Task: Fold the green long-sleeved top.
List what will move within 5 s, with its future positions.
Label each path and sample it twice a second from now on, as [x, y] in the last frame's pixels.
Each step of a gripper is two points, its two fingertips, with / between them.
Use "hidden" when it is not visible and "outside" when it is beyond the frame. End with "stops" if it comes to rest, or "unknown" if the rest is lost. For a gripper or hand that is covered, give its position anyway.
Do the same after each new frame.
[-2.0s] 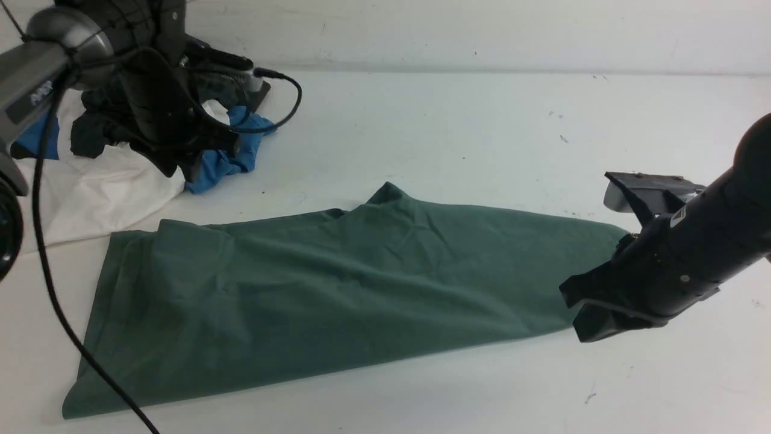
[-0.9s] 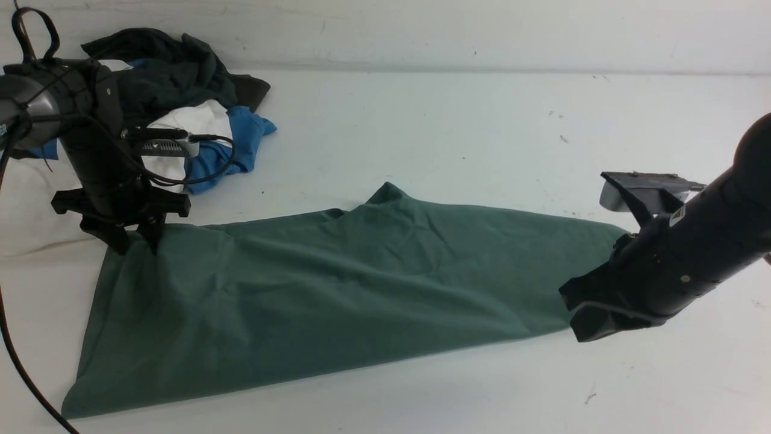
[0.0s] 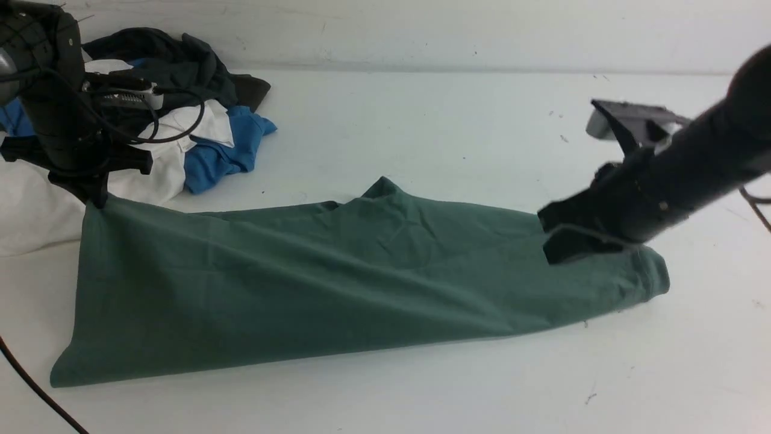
green long-sleeved top: [314, 282] [314, 282] [314, 283] [315, 283] [318, 275] [321, 251] [323, 248] [323, 253] [323, 253] [333, 272] [393, 307]
robot's left gripper: [95, 200]/[97, 200] [89, 206]/[91, 206] [94, 210]/[96, 211] [99, 212]/[101, 212] [98, 187]/[100, 187] [87, 195]/[89, 195] [77, 202]/[98, 204] [90, 146]/[108, 148] [240, 250]/[240, 250] [252, 277]/[252, 277] [253, 310]/[253, 310]
robot's right gripper: [555, 260]/[555, 260] [411, 153]/[421, 147] [386, 203]/[406, 180] [392, 205]/[398, 199] [402, 162]/[403, 161] [403, 143]/[404, 142] [407, 146]/[421, 130] [487, 99]/[505, 88] [560, 202]/[560, 202] [558, 255]/[558, 255] [640, 336]/[640, 336]

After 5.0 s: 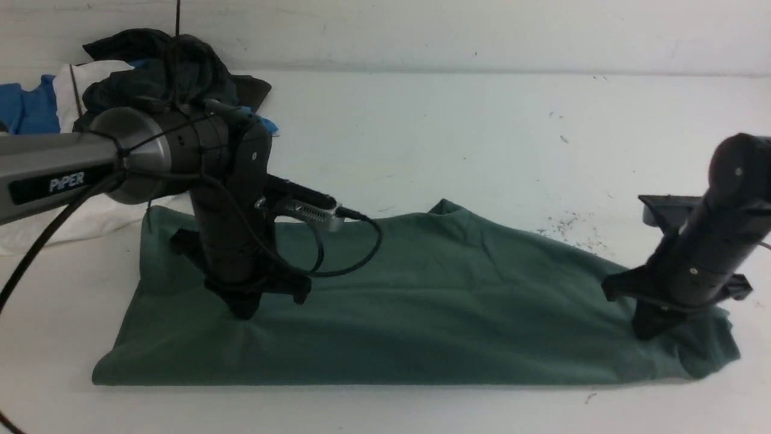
green long-sleeved top: [393, 307] [452, 338] [452, 338] [452, 338] [452, 338] [477, 340] [520, 345] [534, 347] stops
robot's left gripper: [253, 310]/[253, 310] [212, 306]/[212, 306] [141, 269]/[141, 269] [125, 282]/[125, 282] [133, 292]/[133, 292] [140, 292]/[140, 292] [141, 296]/[141, 296] [152, 301]/[152, 301] [156, 303]/[156, 303] [162, 305]/[162, 305] [163, 304]/[163, 304]
robot's right gripper: [640, 336]/[640, 336] [727, 388]/[731, 388] [759, 398]/outside outside outside [766, 406]/outside outside outside outside outside outside

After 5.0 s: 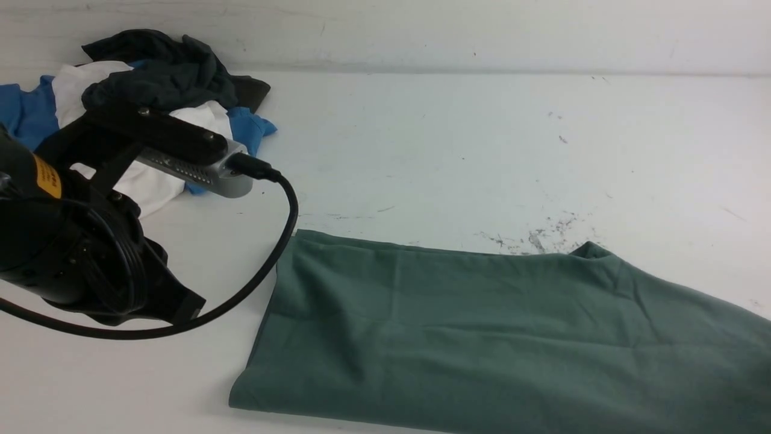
green long-sleeved top: [534, 347] [542, 346] [515, 300] [451, 324] [429, 329] [407, 334] [407, 334] [407, 334] [407, 334] [369, 338] [346, 344]
robot's left gripper: [163, 304]/[163, 304] [163, 304]/[163, 304] [163, 304]/[163, 304] [169, 307]/[169, 307] [169, 307]/[169, 307] [166, 314]/[166, 314] [245, 316]/[245, 316] [253, 320]/[290, 323] [281, 340]/[287, 340] [239, 306]/[243, 307] [198, 314]/[203, 316]
robot's right gripper: outside outside [673, 130]/[682, 131] [428, 220]/[437, 221] [312, 307]/[327, 308] [272, 298]/[319, 301] [488, 203]/[489, 203] [505, 227]/[505, 227] [501, 229]/[501, 229] [463, 166]/[463, 166] [408, 239]/[421, 221]

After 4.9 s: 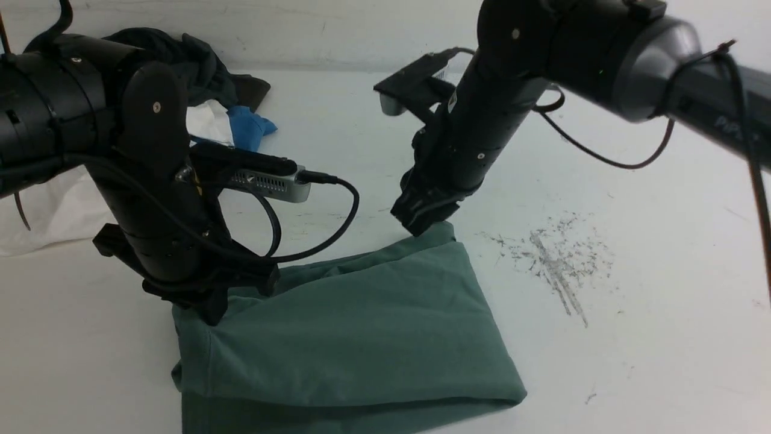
green long-sleeved top: [349, 342] [335, 348] [333, 348] [296, 336] [270, 329] [261, 333] [251, 337] [246, 338] [244, 337] [241, 336] [247, 334]
robot's left gripper: [206, 313]/[211, 314] [192, 315]/[196, 317] [191, 316]/[196, 318] [163, 290]/[168, 291] [122, 285]/[127, 286] [105, 340]/[110, 340] [60, 335]/[103, 337] [134, 351]/[142, 351] [146, 426]/[146, 426] [86, 334]/[86, 334] [15, 312]/[15, 312]
robot's right gripper: [410, 225]/[421, 214] [391, 278]/[405, 243] [388, 275]/[389, 269] [372, 215]/[372, 214] [337, 200]/[337, 200] [300, 227]/[302, 221] [277, 224]/[291, 201] [332, 206]/[338, 196] [357, 249]/[357, 249] [312, 274]/[312, 273] [355, 281]/[355, 281]

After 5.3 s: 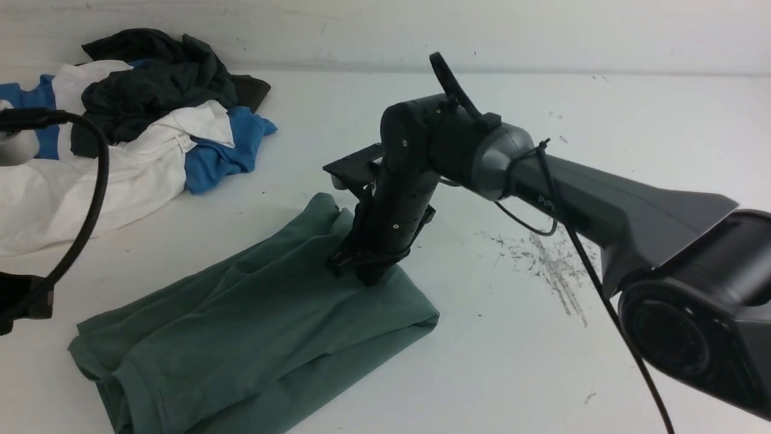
green long-sleeved top: [255, 330] [343, 316] [366, 319] [389, 322] stops
robot's left gripper: outside outside outside outside [26, 353]/[26, 353] [29, 352]/[29, 352] [47, 317]/[47, 317] [14, 346]/[14, 346] outside outside outside
robot's right gripper: [367, 279]/[367, 279] [448, 283]/[448, 283] [538, 329]/[538, 329] [559, 279]/[559, 279] [617, 196]/[617, 196] outside outside outside stops

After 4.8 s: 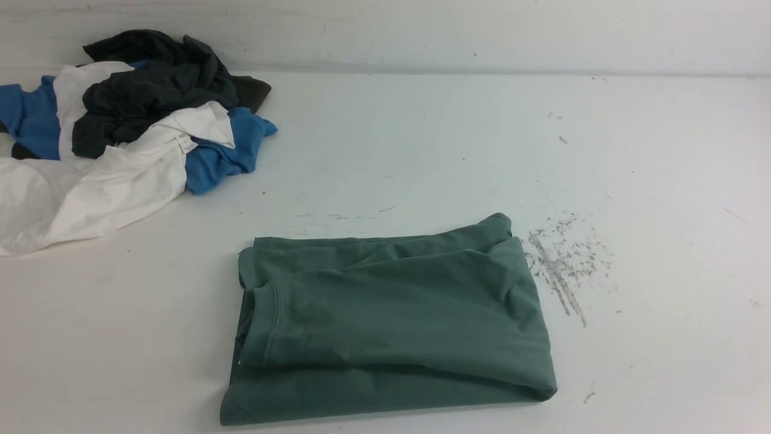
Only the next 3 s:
robot's left gripper: outside [13, 431]/[13, 431] stops

